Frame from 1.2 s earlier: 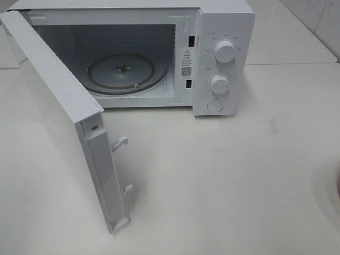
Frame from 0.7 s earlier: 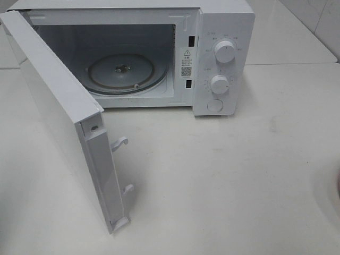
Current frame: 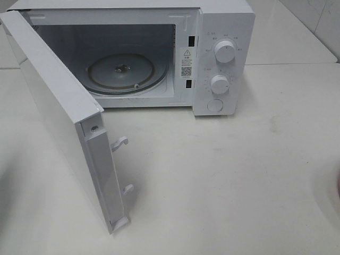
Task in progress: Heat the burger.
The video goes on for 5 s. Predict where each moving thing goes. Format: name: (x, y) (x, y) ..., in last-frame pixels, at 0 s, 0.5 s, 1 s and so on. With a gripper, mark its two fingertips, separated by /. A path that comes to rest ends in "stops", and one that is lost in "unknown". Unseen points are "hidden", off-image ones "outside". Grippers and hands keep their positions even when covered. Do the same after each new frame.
white microwave door: (69, 112) (75, 107) (99, 88) (107, 69) (107, 64) stops
black robot gripper: outside outside (85, 81)/(89, 84) (111, 68)/(116, 70) (141, 56)/(146, 57) (156, 55)/(160, 57) (155, 66)/(159, 67) (174, 109)/(177, 112) (104, 151)/(106, 155) (6, 112)/(9, 115) outside

